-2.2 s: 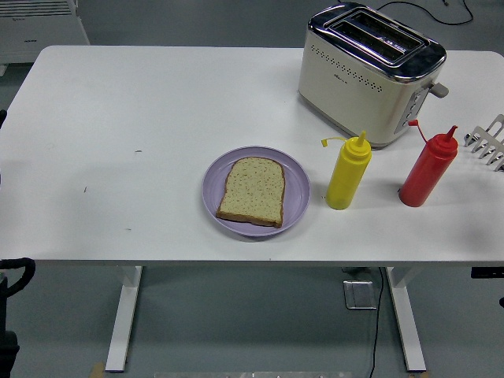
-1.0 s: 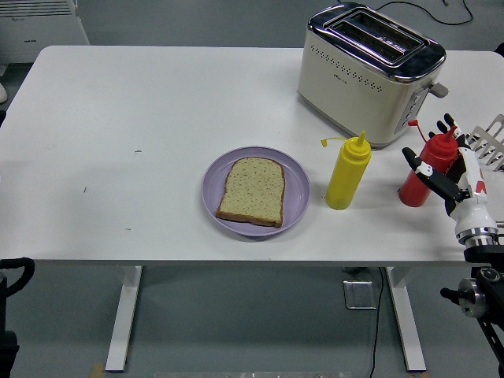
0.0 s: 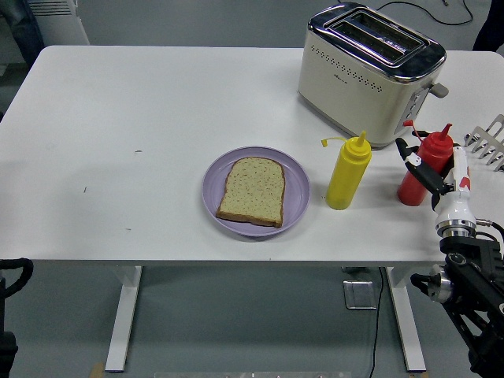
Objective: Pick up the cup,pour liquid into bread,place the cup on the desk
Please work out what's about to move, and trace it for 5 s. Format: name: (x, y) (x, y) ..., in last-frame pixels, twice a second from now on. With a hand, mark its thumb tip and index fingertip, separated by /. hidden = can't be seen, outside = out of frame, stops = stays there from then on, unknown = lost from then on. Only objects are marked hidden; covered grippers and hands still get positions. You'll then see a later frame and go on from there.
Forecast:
red squeeze bottle: (425, 168) (434, 169) (454, 150) (461, 75) (408, 34) (365, 36) (363, 43) (347, 64) (342, 62) (372, 21) (425, 18)
right robot hand: (398, 141)/(415, 133) (407, 137)/(422, 143) (429, 115)/(441, 124) (418, 57)/(437, 55) (368, 52)/(378, 25) (324, 71)/(318, 31) (325, 78)/(318, 40) (313, 99)/(306, 62) (307, 98)/(301, 59) (319, 38)/(331, 16) (377, 4)/(398, 0)

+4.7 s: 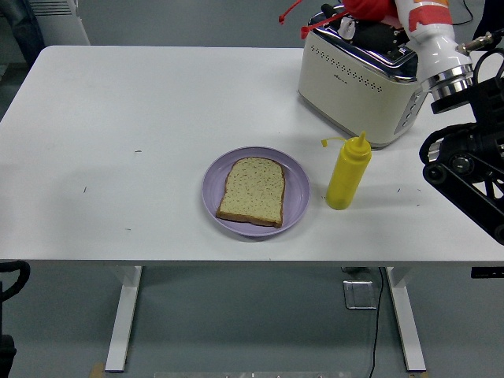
red squeeze bottle: (386, 4) (451, 28) (465, 66) (478, 102) (460, 132) (445, 149) (436, 157) (430, 161) (427, 165) stops
right robot hand: (325, 9)/(346, 0) (411, 2)/(432, 0) (449, 17)/(466, 25) (460, 58)/(475, 68) (440, 94)/(452, 102) (424, 114)/(435, 121) (415, 123)/(426, 130) (410, 127)/(421, 134) (408, 131)/(418, 137) (406, 134)/(416, 139) (406, 138)/(415, 140)

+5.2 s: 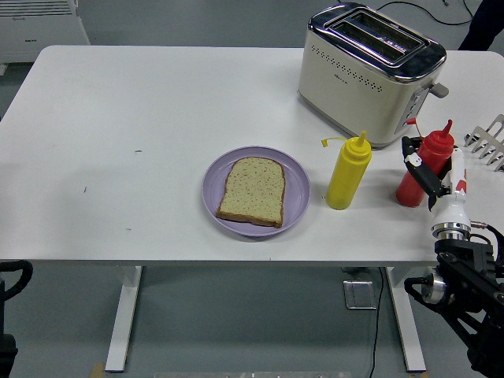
right robot hand: (406, 139)/(415, 140) (403, 146)/(419, 134) (399, 152)/(429, 126) (401, 160)/(441, 130) (412, 167)/(454, 135) (432, 174)/(477, 141) outside outside (496, 144)/(502, 122) stops

